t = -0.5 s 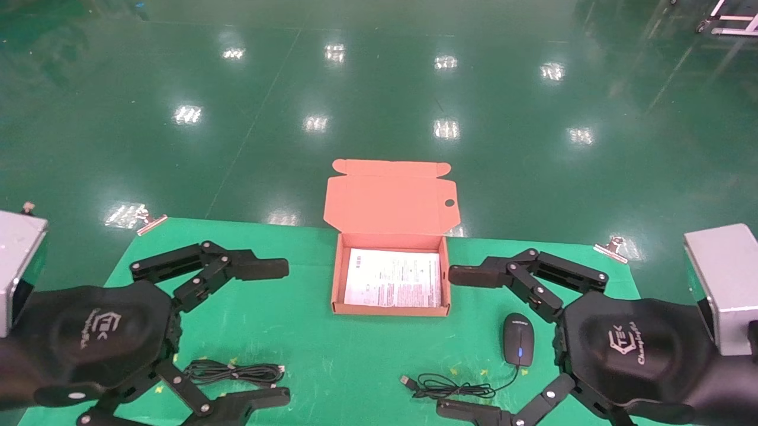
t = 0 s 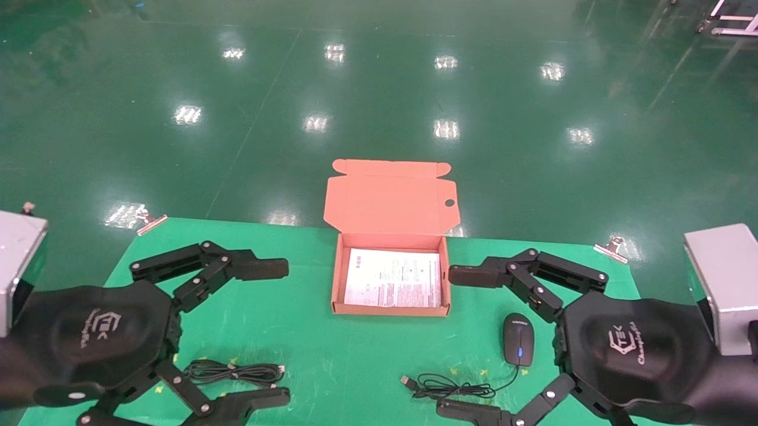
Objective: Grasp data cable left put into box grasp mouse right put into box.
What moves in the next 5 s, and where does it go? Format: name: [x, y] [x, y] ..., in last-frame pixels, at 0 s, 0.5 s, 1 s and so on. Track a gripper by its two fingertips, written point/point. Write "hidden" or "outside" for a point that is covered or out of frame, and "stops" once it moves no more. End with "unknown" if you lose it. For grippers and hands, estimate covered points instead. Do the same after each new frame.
bundled black data cable: [233, 373] [233, 373] [233, 373] [233, 373] [233, 373] [233, 373] [233, 373] [234, 372] [234, 372] [242, 348] [265, 279]
black wired mouse: [518, 340] [518, 340] [518, 340] [518, 340] [518, 340] [518, 340] [518, 340] [518, 340] [518, 340] [519, 338] [501, 286]
robot's left gripper: [277, 383]/[278, 280] [291, 418]/[295, 317] outside/[294, 363] [243, 424]/[261, 364] [237, 418]/[244, 365] [235, 404]/[238, 356] [225, 400]/[228, 354] [228, 398]/[230, 358] [231, 389]/[233, 368] [238, 370]/[238, 363] [261, 290]/[262, 284]
robot's right gripper: [460, 389]/[464, 290] [452, 417]/[453, 319] outside/[471, 370] outside/[506, 374] [515, 421]/[493, 369] [490, 420]/[477, 370] [485, 417]/[475, 369] [483, 413]/[475, 372] [479, 404]/[474, 382] [478, 382]/[477, 376] [492, 273]/[492, 269]

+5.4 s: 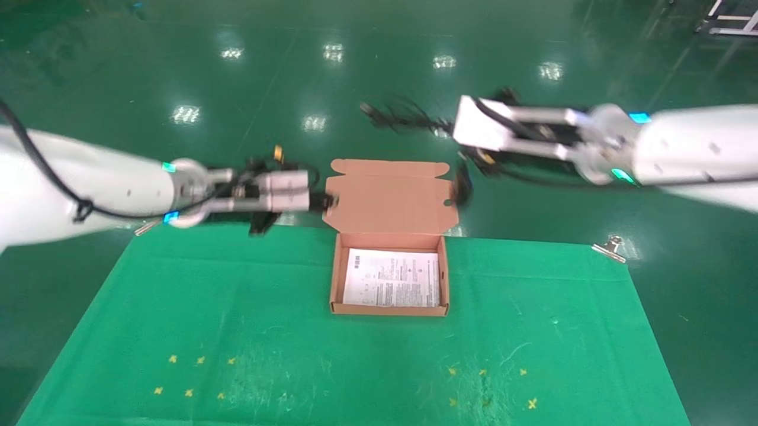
bundled black data cable: [291, 202] [306, 141] [287, 164] [243, 204] [232, 214] [231, 215] [253, 223] [322, 247] [373, 278] [382, 296] [382, 300]
black wired mouse: [463, 187] [406, 174] [411, 167] [403, 210] [379, 251] [370, 270] [377, 274] [383, 278] [379, 280] stops
robot's left gripper: [283, 214]/[283, 208] [295, 157]/[294, 151] [277, 174]/[277, 168] [238, 211]/[238, 205] [222, 223]/[221, 218] [221, 224]/[221, 218] [238, 230]/[238, 224] [308, 248]/[308, 243] [368, 267]/[368, 262] [381, 273]/[381, 268] [378, 256]/[379, 244]
robot's right gripper: [451, 154]/[452, 150] [401, 101]/[401, 97] [392, 123]/[393, 120] [384, 172]/[385, 168] [364, 212]/[365, 209] [382, 244]/[383, 241] [399, 253]/[400, 249] [430, 245]/[436, 232] [484, 236]/[499, 207] [496, 241]/[517, 201] [497, 228]/[519, 185]

